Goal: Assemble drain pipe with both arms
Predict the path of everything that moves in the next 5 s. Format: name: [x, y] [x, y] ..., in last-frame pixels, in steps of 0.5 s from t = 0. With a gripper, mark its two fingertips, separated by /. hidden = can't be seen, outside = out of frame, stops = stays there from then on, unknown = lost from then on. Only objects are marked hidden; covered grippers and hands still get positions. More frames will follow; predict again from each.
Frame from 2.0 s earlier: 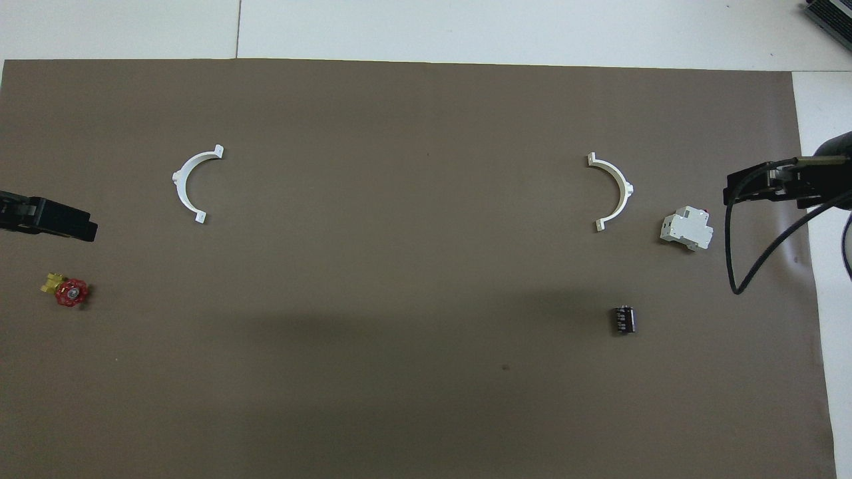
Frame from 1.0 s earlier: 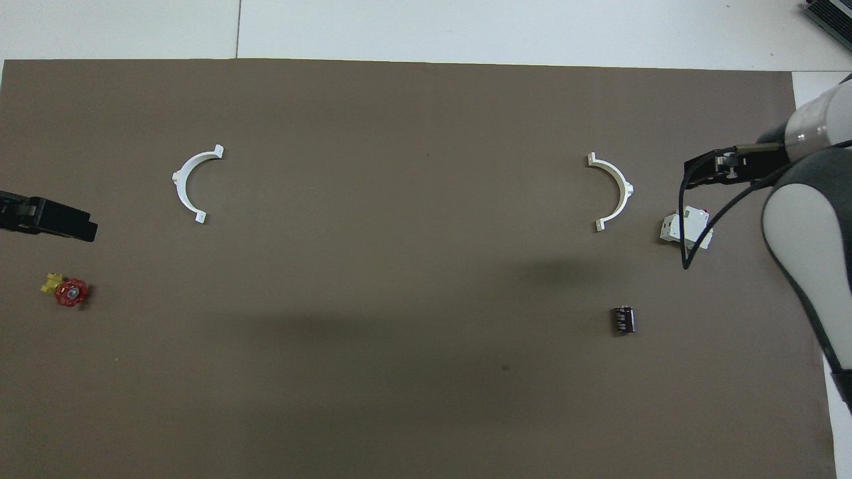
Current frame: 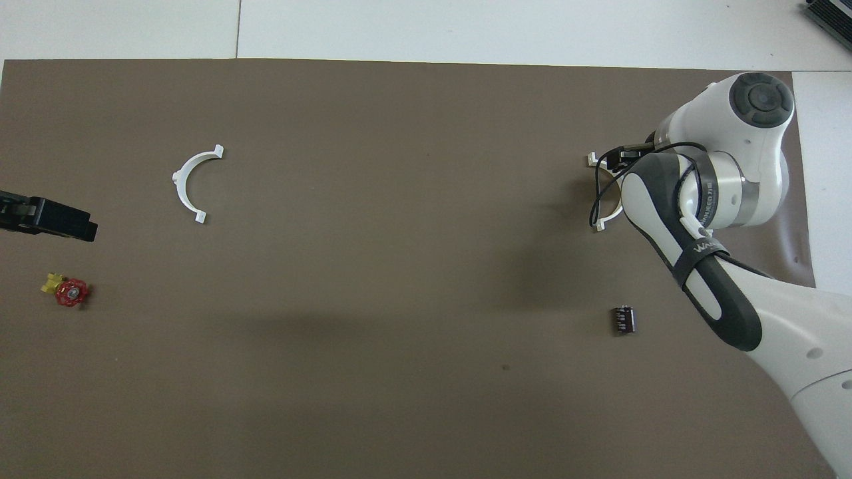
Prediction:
white half-ring pipe clamp: [611, 192] [611, 192] [611, 192] [609, 194] [603, 189] [539, 187] [467, 199] [432, 209] [426, 220] [422, 230] [422, 236]
robot's left gripper: [86, 231]/[12, 222] [86, 231]/[12, 222] [86, 231]/[12, 222] [86, 231]/[12, 222] [86, 231]/[12, 222] [86, 231]/[12, 222] [86, 231]/[12, 222] [86, 231]/[12, 222] [105, 213]/[34, 205] [146, 176]/[88, 171] [178, 154]/[128, 151]
robot's right gripper: [655, 167]/[613, 168] [643, 189]/[606, 188] [635, 193]/[610, 192] [625, 196]/[615, 196] [622, 189]/[612, 189] [566, 190]/[555, 189] [487, 206]/[476, 204] [452, 216]/[441, 214] [446, 225]/[435, 224] [442, 234]/[432, 233] [442, 241]/[432, 240]

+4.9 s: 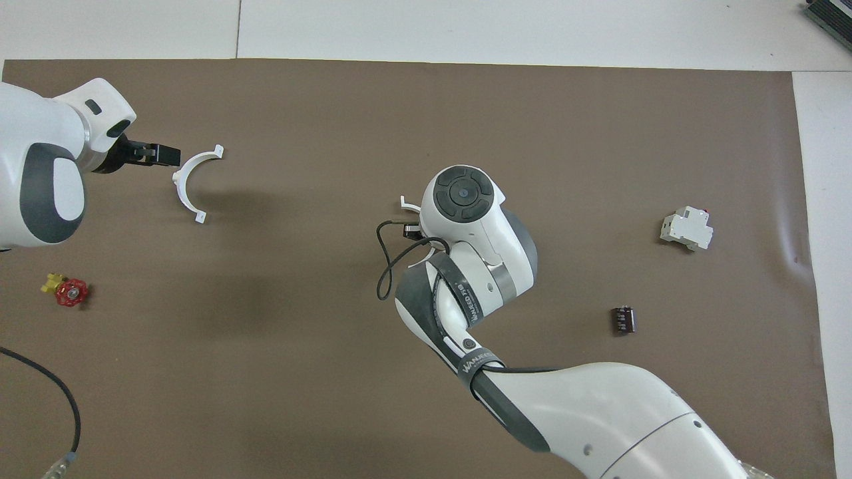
white half-ring pipe clamp: [197, 184] [197, 184] [197, 184] [199, 173] [239, 172] [309, 197] [357, 224] [378, 236] [384, 237] stops
robot's left gripper: [173, 157]/[122, 154] [190, 160]/[144, 157] [192, 172]/[155, 169] [182, 168]/[172, 168] [227, 163]/[216, 161] [302, 189]/[292, 188] [350, 222]/[340, 221] [367, 230]/[357, 229] [372, 230]/[362, 229] [375, 231]/[365, 230] [379, 238]/[369, 237]
robot's right gripper: [442, 239]/[432, 239] [442, 243]/[432, 242] [456, 242]/[418, 237] [486, 212]/[441, 204] [654, 180]/[595, 172] [792, 211]/[728, 208] [755, 223]/[689, 226] [758, 225]/[691, 228] [763, 214]/[696, 216] [769, 206]/[699, 207] [772, 205]/[702, 207]

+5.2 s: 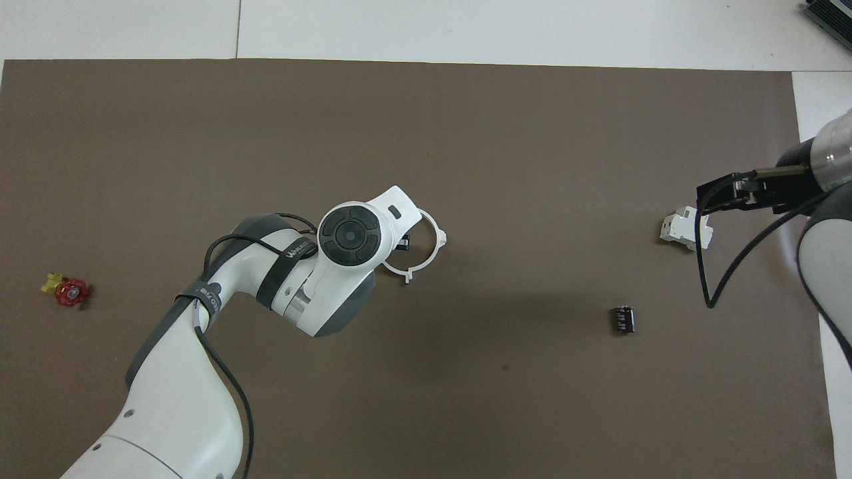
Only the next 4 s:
robot's left gripper: [379, 237]/[369, 237] [380, 234]/[370, 233] [390, 229]/[363, 227] [385, 226]/[338, 223] [301, 205]/[246, 202] [178, 205]/[117, 193] [89, 202]/[17, 191] [61, 213]/outside [64, 221]/outside
robot's right gripper: [772, 205]/[702, 207] [772, 205]/[702, 207] [772, 205]/[702, 207] [773, 205]/[702, 207] [773, 204]/[702, 206] [772, 204]/[702, 206] [795, 205]/[724, 204] [809, 205]/[737, 203] [804, 205]/[735, 201]

